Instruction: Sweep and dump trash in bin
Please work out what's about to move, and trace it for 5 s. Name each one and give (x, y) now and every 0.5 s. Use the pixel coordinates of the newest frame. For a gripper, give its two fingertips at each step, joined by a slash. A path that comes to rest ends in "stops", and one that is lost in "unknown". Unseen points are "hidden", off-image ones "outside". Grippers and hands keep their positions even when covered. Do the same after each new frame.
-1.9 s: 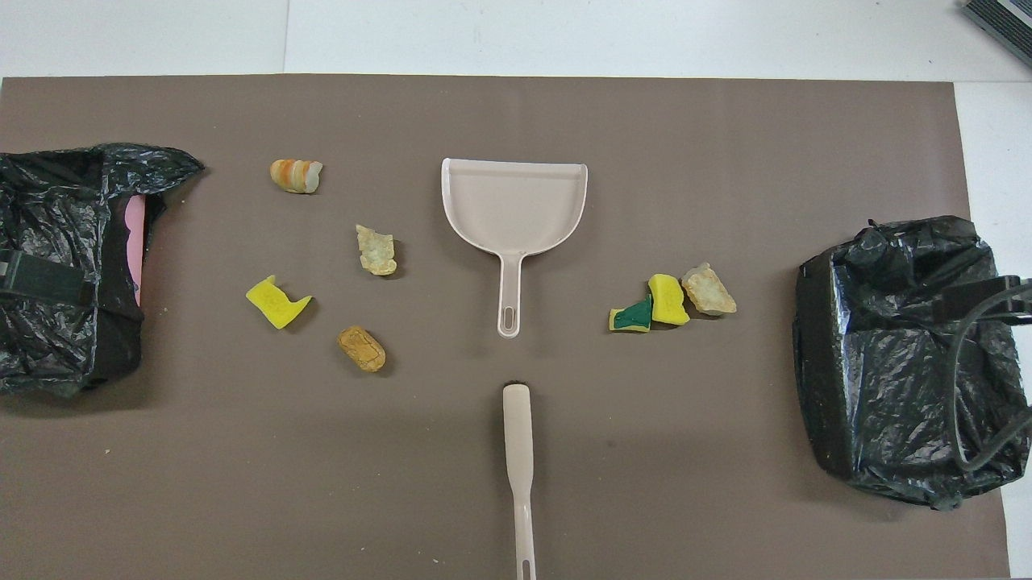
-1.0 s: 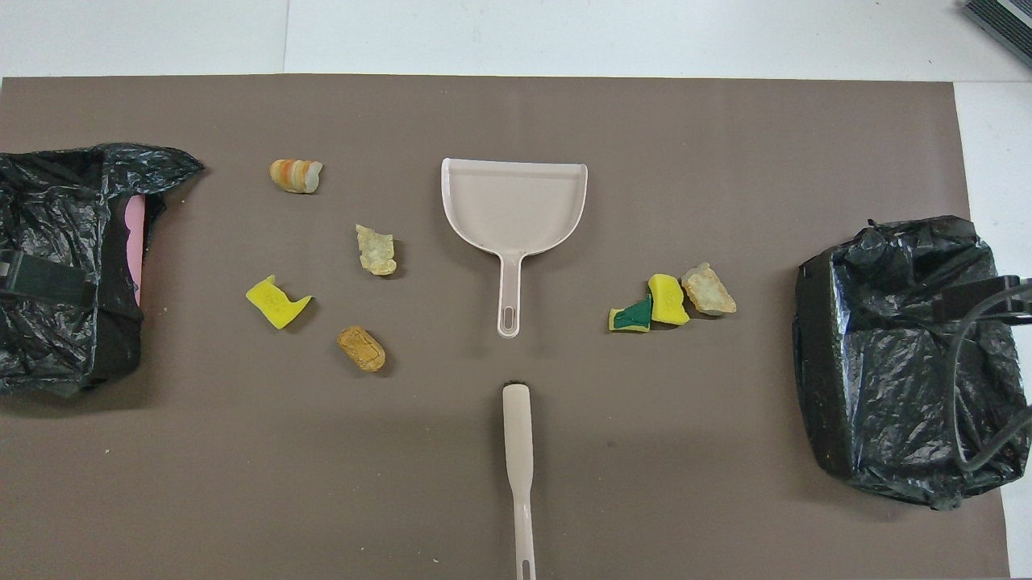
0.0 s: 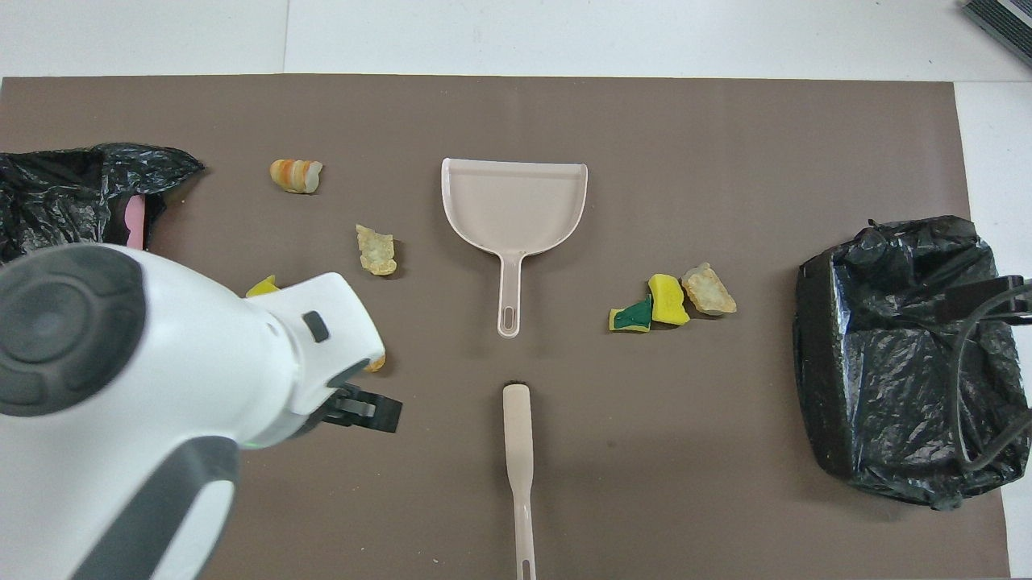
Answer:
beige dustpan: (513, 219) (513, 219) (513, 219) (513, 219) (513, 219) (513, 219) (507, 218) (501, 222) (506, 282) (500, 344) (484, 352)
beige hand brush: (519, 475) (519, 475) (519, 475) (519, 475) (500, 468) (470, 452) (359, 365) (237, 276) (223, 269) (194, 273) (211, 301)
robot's left gripper: (422, 432)/(342, 414) (523, 499)/(452, 487) (547, 526)/(482, 518) (553, 533)/(494, 530) (531, 533)/(513, 532) (462, 519)/(443, 516) (299, 423)/(279, 418) (229, 335)/(211, 330) (197, 325)/(179, 322) (180, 328)/(162, 326) (200, 361)/(183, 358)
robot's right gripper: outside/(939, 313) (938, 267)/(853, 271) (750, 238)/(683, 241) (629, 251)/(564, 240) (539, 272)/(479, 262) (534, 288)/(482, 288) (521, 294)/(501, 295) (575, 285)/(559, 299) (611, 322)/(606, 343) (586, 354)/(583, 375) (570, 362)/(565, 382)

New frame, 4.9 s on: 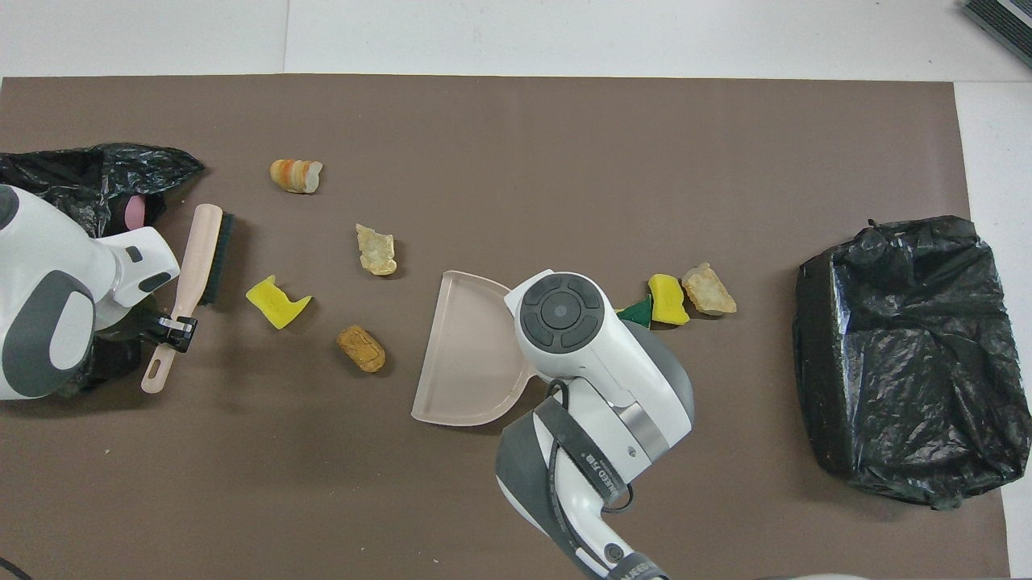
beige hand brush: (190, 288) (280, 344) (378, 387) (419, 388) (330, 280) (258, 208) (219, 168) (232, 177) (284, 232) (340, 294) (326, 280)
orange striped croissant piece: (295, 176) (295, 176) (295, 176) (295, 176) (295, 176) (295, 176) (295, 176) (296, 176) (331, 211) (389, 273) (393, 279)
pale bread scrap: (376, 250) (376, 250) (376, 250) (376, 250) (376, 250) (376, 250) (376, 250) (376, 250) (387, 268) (412, 307) (418, 314)
L-shaped yellow sponge piece: (277, 303) (329, 317) (420, 326) (464, 328) (476, 313) stops
brown nugget: (361, 348) (366, 350) (429, 366) (467, 387) stops
robot's left gripper: (188, 350)/(170, 348) (279, 398)/(261, 396) (402, 445)/(384, 446) (427, 415)/(410, 416) (299, 314)/(282, 310) (202, 232)/(185, 225) (192, 220)/(176, 211) (217, 245)/(203, 235) (270, 294)/(258, 283) (308, 353)/(295, 343) (286, 328)/(272, 318)
robot's right gripper: (573, 361)/(568, 381) (569, 363)/(565, 383) (569, 363)/(565, 383) (569, 363)/(565, 383) (570, 374)/(561, 392) (563, 379)/(554, 397) stops

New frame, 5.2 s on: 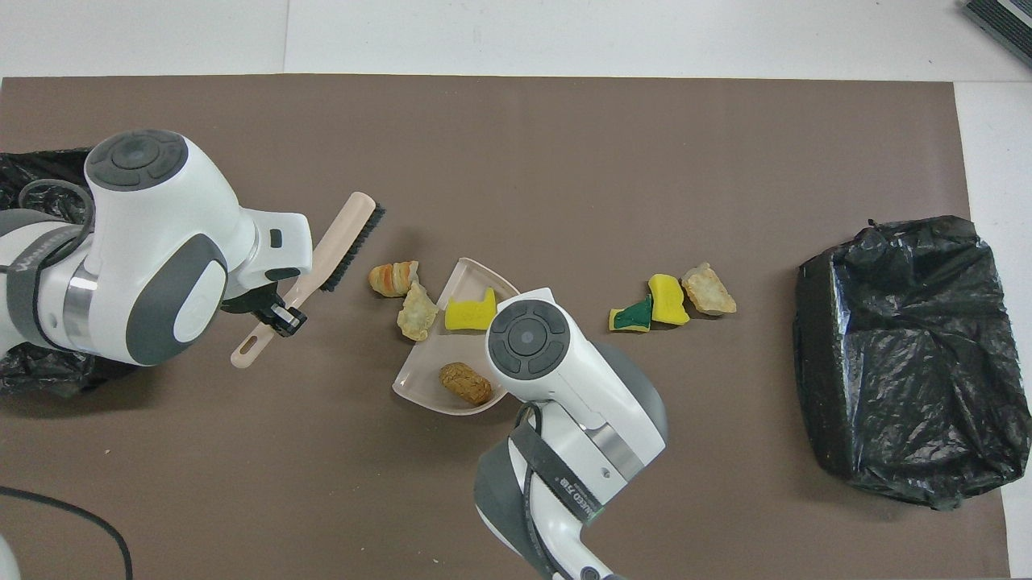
beige dustpan: (477, 351) (477, 351) (477, 351) (477, 351) (495, 331) (591, 283) (849, 282) (970, 349) (992, 376) (1000, 385) (1003, 388)
beige hand brush: (318, 271) (324, 319) (402, 367) (419, 372) (370, 366) (396, 391) (459, 472) (476, 493) stops
orange striped croissant piece: (393, 279) (397, 279) (484, 311) (488, 313) (515, 297) (610, 251) (854, 244) (967, 304) (908, 388) (886, 410) (884, 412)
pale bread scrap: (418, 314) (418, 314) (456, 356) (463, 354) (469, 331) (559, 286) (811, 289) (937, 357) (894, 349) (872, 348) (869, 350)
L-shaped yellow sponge piece: (471, 313) (471, 313) (493, 343) (497, 345) (516, 326) (617, 283) (873, 281) (992, 333) (946, 345) (921, 349) (908, 335)
brown nugget: (464, 382) (464, 382) (469, 385) (471, 385) (493, 368) (584, 328) (840, 334) (974, 396) (936, 438) (913, 455) (909, 459)
robot's left gripper: (273, 329)/(258, 321) (300, 373)/(287, 363) (371, 420)/(358, 409) (366, 420)/(351, 411) (367, 427)/(349, 424) (452, 487)/(433, 487) (490, 558)/(472, 561) (491, 561)/(474, 563) (490, 566)/(472, 567) (501, 562)/(452, 565) (470, 442)/(403, 441)
robot's right gripper: (563, 379)/(554, 398) (563, 379)/(554, 398) (563, 379)/(554, 398) (564, 378)/(555, 397) (627, 342)/(618, 362) (817, 298)/(807, 320) outside outside outside outside outside

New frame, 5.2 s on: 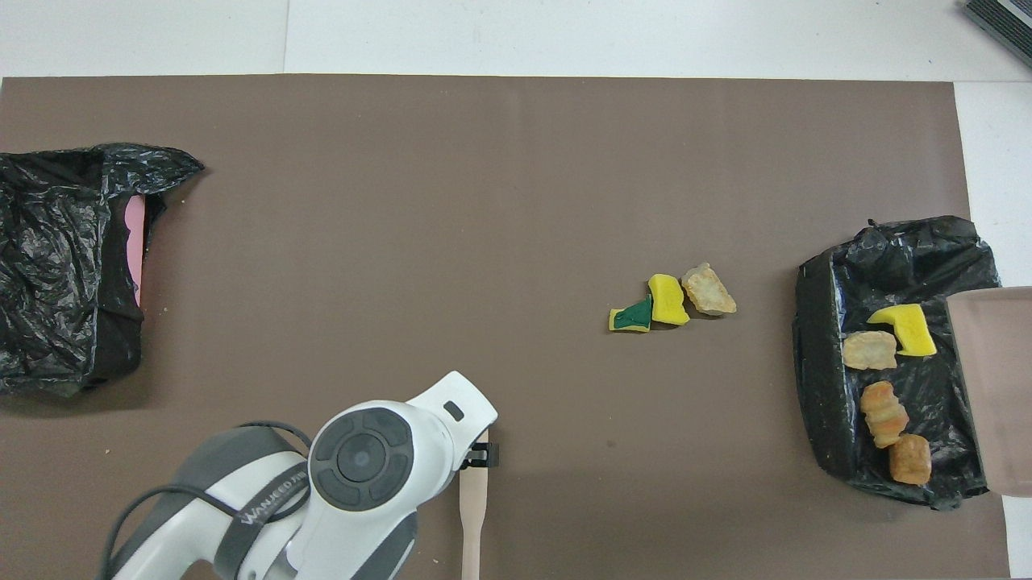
beige dustpan: (1003, 388) (880, 342) (754, 281) (654, 245) (540, 223) (498, 219) (478, 223) stops
robot's left gripper: (444, 395)/(375, 392) (351, 313)/(269, 306) (257, 285)/(167, 276) (240, 279)/(148, 269) (226, 275)/(133, 267) (214, 272)/(121, 266) (186, 268)/(91, 265) (175, 275)/(80, 273) (173, 276)/(78, 274) (171, 275)/(75, 274) (202, 275)/(108, 270)
robot's right gripper: outside (984, 382)/(969, 408) (772, 348)/(747, 360) (626, 299)/(603, 303) (529, 289)/(508, 290) (506, 290)/(485, 291) (500, 296)/(464, 298) (516, 378)/(446, 392) (501, 521)/(430, 534) outside (499, 576)/outside

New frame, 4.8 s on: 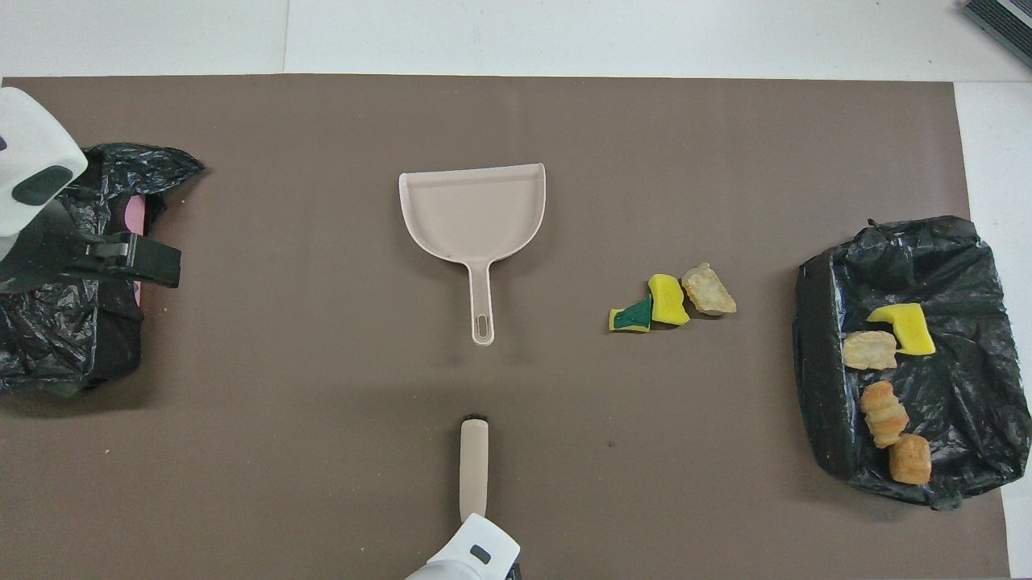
beige dustpan: (474, 224) (474, 224) (474, 224) (474, 224) (474, 224) (474, 224) (476, 226) (466, 218) (452, 222) (450, 262) (448, 294)
beige hand brush: (474, 501) (465, 500) (486, 489) (558, 463) (689, 376) (778, 291) (735, 313) (695, 327) (718, 319) (685, 343) (657, 362)
green and yellow sponge piece: (632, 316) (632, 316) (632, 316) (632, 316) (632, 316) (632, 316) (626, 319) (585, 342) (584, 343) (563, 361) (545, 374)
yellow sponge piece: (668, 300) (668, 300) (668, 300) (668, 300) (668, 300) (668, 300) (661, 301) (615, 318) (613, 319) (590, 334) (571, 346)
tan bread chunk: (708, 290) (708, 290) (708, 290) (708, 290) (708, 290) (708, 290) (695, 293) (648, 307) (647, 308) (623, 318) (603, 327)
robot's left gripper: (172, 278)/(76, 276) (327, 270)/(242, 261) (475, 285)/(406, 278) (494, 281)/(431, 281) (499, 294)/(438, 296) (506, 303)/(449, 305) (487, 304)/(467, 305) (454, 300)/(434, 296) (384, 313)/(368, 299) (363, 326)/(353, 308) (360, 338)/(354, 318)
robot's right gripper: (504, 578)/outside (484, 575)/(462, 578) (491, 559)/(473, 562) (601, 535)/(580, 539) (753, 414)/(733, 420) (818, 339)/(800, 348) (764, 358)/(747, 365) (716, 380)/(698, 384) (774, 372)/(756, 378) (739, 389)/(722, 396) (675, 417)/(659, 424)

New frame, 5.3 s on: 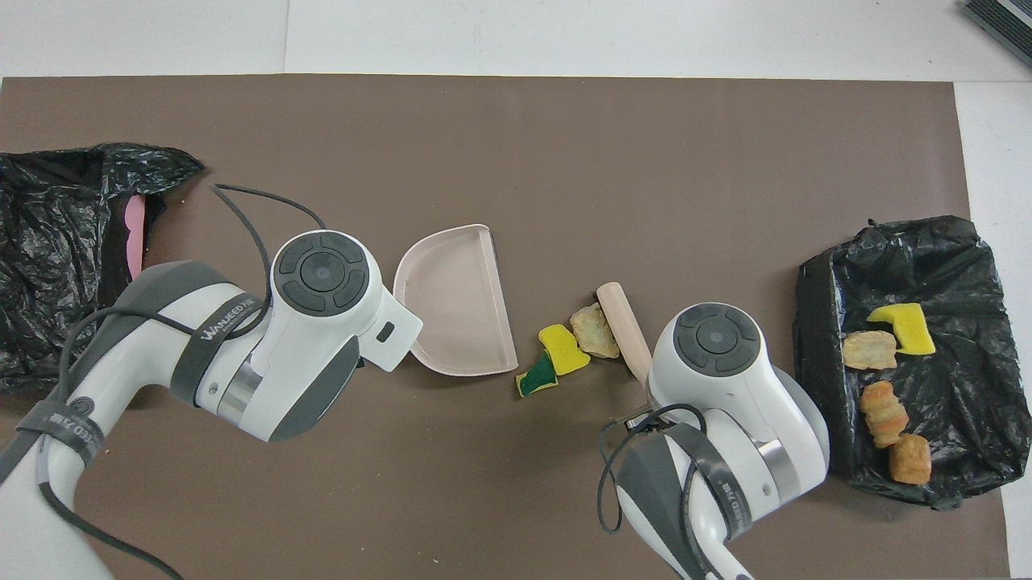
beige dustpan: (445, 304) (419, 317) (418, 373) (429, 390) (425, 379) (424, 371) (424, 371) (421, 367) (409, 353) (343, 318) (248, 275)
beige hand brush: (648, 366) (651, 355) (607, 372) (511, 359) (551, 340) (591, 332) (545, 352) (486, 394) (535, 397) (551, 425) (529, 467)
green and yellow sponge piece: (537, 377) (537, 377) (511, 388) (454, 410) (455, 401) (450, 390) (443, 394) (420, 402) (404, 387) (338, 356) (248, 322)
yellow sponge piece: (563, 350) (563, 350) (531, 356) (467, 372) (461, 361) (455, 351) (445, 354) (412, 359) (401, 343) (337, 310) (243, 271)
tan bread chunk: (595, 330) (595, 330) (563, 333) (479, 327) (515, 321) (544, 319) (511, 335) (444, 366) (439, 353) (381, 318) (292, 275)
robot's left gripper: (336, 323)/(335, 302) (304, 355)/(304, 334) (326, 411)/(324, 390) (329, 419)/(326, 398) (332, 418)/(327, 398) (326, 414)/(320, 394) (326, 414)/(320, 394) (326, 414)/(320, 394) (314, 388)/(313, 366) (210, 328)/(209, 305) (23, 324)/(16, 299)
robot's right gripper: (674, 412)/(657, 419) (673, 417)/(656, 424) (581, 427)/(565, 432) (523, 419)/(506, 422) (583, 401)/(566, 406) (628, 379)/(614, 388) (552, 423)/(536, 430) (511, 465)/(493, 471) (584, 432)/(564, 432) (554, 527)/(534, 529) (550, 547)/(532, 548)

